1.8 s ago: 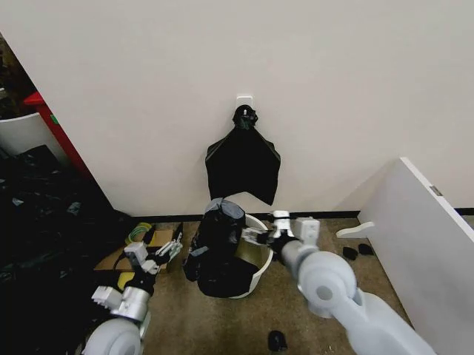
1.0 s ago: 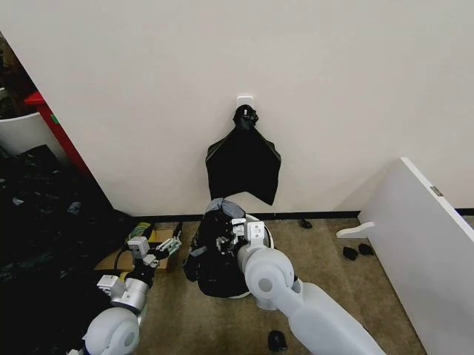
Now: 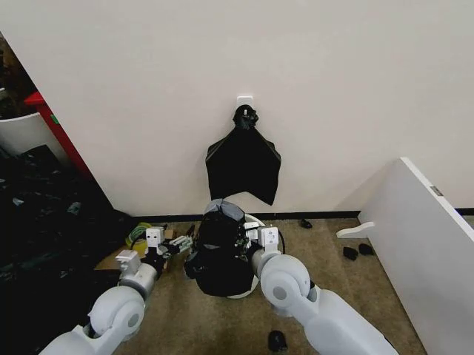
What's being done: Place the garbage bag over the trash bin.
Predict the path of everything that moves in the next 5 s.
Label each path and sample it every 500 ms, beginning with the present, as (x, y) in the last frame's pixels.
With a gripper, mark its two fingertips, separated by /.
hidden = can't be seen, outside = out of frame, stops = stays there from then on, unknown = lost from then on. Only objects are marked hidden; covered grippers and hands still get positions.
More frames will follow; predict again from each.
white trash bin: (233, 256) (233, 256) (233, 255) (230, 252) (223, 249) (217, 248) (217, 250) (218, 251) (223, 248) stops
robot's left gripper: (168, 229)/(194, 230) (182, 238)/(206, 238) (192, 238)/(213, 236) (198, 241)/(207, 239) (195, 237)/(195, 237) (184, 239)/(185, 238) (184, 242)/(185, 242) (185, 239)/(186, 239) (189, 226)/(190, 226) (192, 225)/(193, 225) (194, 225)/(195, 226)
robot's right gripper: (237, 238)/(237, 238) (233, 237)/(233, 237) (233, 238)/(233, 238) (234, 239)/(234, 239) (239, 238)/(239, 238) (256, 228)/(256, 228) (272, 231)/(272, 231) (271, 235)/(258, 242) (255, 214)/(233, 240) (231, 221)/(217, 237) (231, 230)/(228, 233)

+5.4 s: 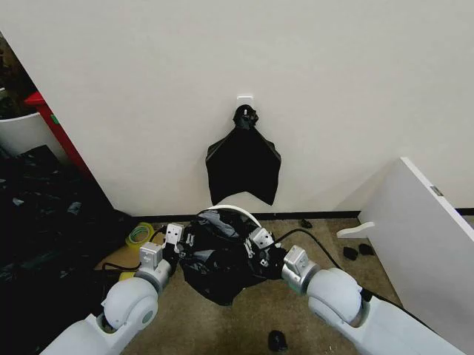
white trash bin: (225, 248) (226, 248) (228, 250) (229, 251) (231, 256) (233, 259) (231, 251) (230, 252) (230, 254) (232, 258) (236, 262)
robot's left gripper: (194, 226)/(195, 226) (195, 225)/(196, 226) (197, 225)/(198, 225) (200, 226)/(201, 226) (202, 229)/(203, 229) (207, 224)/(208, 225) (204, 222)/(204, 222) (199, 225)/(200, 226) (201, 227)/(201, 227) (202, 227)/(203, 228) (207, 231)/(208, 232)
robot's right gripper: (236, 230)/(236, 230) (236, 233)/(233, 236) (242, 232)/(234, 243) (239, 239)/(239, 239) (246, 214)/(246, 214) (263, 208)/(263, 208) (275, 209)/(275, 209) (272, 206)/(258, 216) (276, 211)/(253, 229) (284, 210)/(261, 226) (295, 210)/(273, 225)

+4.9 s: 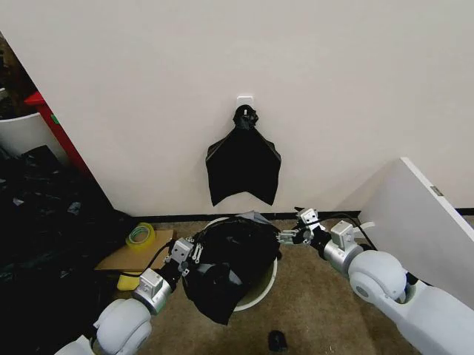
black garbage bag: (230, 262) (237, 260) (230, 248) (228, 251) (230, 253) (233, 255) (234, 254) (230, 249) (219, 238) (217, 240) (216, 241)
white trash bin: (235, 263) (239, 261) (232, 251) (230, 254) (232, 255) (234, 256) (234, 255) (230, 250) (221, 239) stops
robot's left gripper: (206, 231)/(207, 232) (212, 227)/(213, 228) (201, 220)/(202, 220) (197, 225)/(197, 225) (199, 224)/(200, 225) (205, 225)/(206, 225) (205, 225)/(206, 226) (202, 223)/(203, 223) (184, 216)/(184, 216) (187, 228)/(188, 228) (186, 229)/(187, 229)
robot's right gripper: (293, 209)/(270, 224) (299, 214)/(278, 228) (296, 208)/(276, 223) (296, 191)/(274, 204) (260, 226)/(237, 241) (256, 244)/(232, 252) (244, 251)/(233, 255) (246, 255)/(246, 255) (239, 254)/(239, 254) (240, 267)/(240, 268) (242, 276)/(242, 277)

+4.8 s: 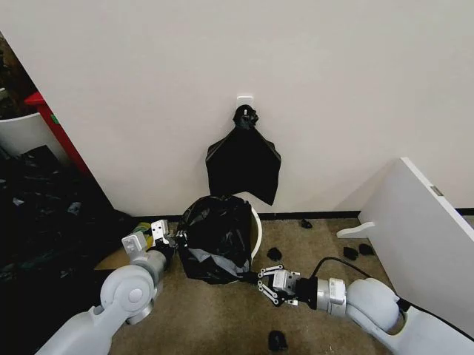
black garbage bag: (216, 241) (215, 240) (212, 236) (213, 238) (219, 241) (219, 241) (220, 239) (221, 238) (221, 232) (220, 225) (225, 232)
white trash bin: (221, 239) (220, 238) (215, 234) (216, 235) (221, 238) (221, 238) (222, 237) (222, 236) (221, 231) (220, 225) (224, 231)
robot's left gripper: (185, 228)/(186, 228) (183, 229)/(184, 229) (179, 226)/(180, 225) (181, 224)/(181, 223) (185, 224)/(186, 223) (186, 223)/(187, 223) (186, 223)/(187, 223) (185, 223)/(186, 223) (185, 218)/(186, 218) (184, 216)/(185, 216) (181, 224)/(182, 223)
robot's right gripper: (238, 276)/(238, 276) (244, 277)/(244, 277) (259, 232)/(248, 244) (262, 222)/(238, 241) (265, 230)/(247, 239) (262, 235)/(252, 240) (262, 234)/(256, 237) (263, 232)/(263, 232) (271, 234)/(271, 234) (269, 233)/(266, 234) (286, 221)/(267, 229)

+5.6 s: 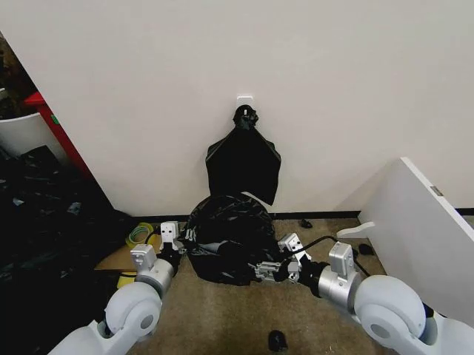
black garbage bag: (230, 240) (228, 239) (226, 237) (224, 236) (225, 235) (225, 234) (226, 234) (228, 232) (231, 230) (248, 247) (248, 246)
white trash bin: (230, 239) (228, 238) (227, 238) (225, 237) (225, 236) (226, 235) (226, 234) (228, 232) (230, 230) (248, 246) (248, 246)
robot's left gripper: (194, 221)/(195, 221) (196, 222)/(197, 222) (191, 222)/(192, 222) (188, 223)/(188, 222) (195, 229)/(195, 229) (200, 235)/(200, 235) (190, 232)/(190, 231) (186, 231)/(187, 231) (190, 219)/(190, 219) (211, 225)/(212, 225) (212, 223)/(212, 223)
robot's right gripper: (261, 242)/(242, 258) (254, 248)/(249, 252) (246, 239)/(246, 239) (234, 263)/(234, 263) (244, 275)/(244, 275) (255, 277)/(255, 277) (253, 273)/(249, 285) (251, 268)/(241, 304) (264, 224)/(243, 238) (245, 236)/(238, 236) (243, 253)/(243, 253)

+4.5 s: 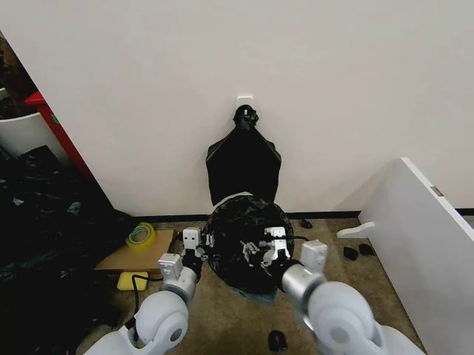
black garbage bag: (248, 247) (248, 246) (251, 247) (251, 248) (250, 248) (251, 250) (255, 253) (258, 257) (247, 251) (236, 247) (231, 247)
white trash bin: (248, 246) (248, 246) (251, 247) (251, 248) (250, 248) (251, 250) (255, 253) (258, 256) (247, 251) (236, 246) (231, 246)
robot's left gripper: (211, 225)/(212, 225) (212, 223)/(212, 223) (214, 224)/(214, 224) (215, 225)/(215, 226) (213, 221)/(214, 221) (216, 223)/(216, 223) (218, 225)/(219, 225) (219, 226)/(220, 226) (215, 225)/(215, 225) (197, 227)/(197, 227) (200, 246)/(201, 245)
robot's right gripper: (245, 236)/(238, 236) (243, 253)/(243, 253) (239, 249)/(239, 249) (237, 236)/(237, 236) (232, 252)/(232, 252) (234, 264)/(234, 264) (238, 255)/(237, 255) (239, 248)/(239, 248) (232, 249)/(232, 249) (228, 244)/(228, 244) (239, 222)/(226, 225)

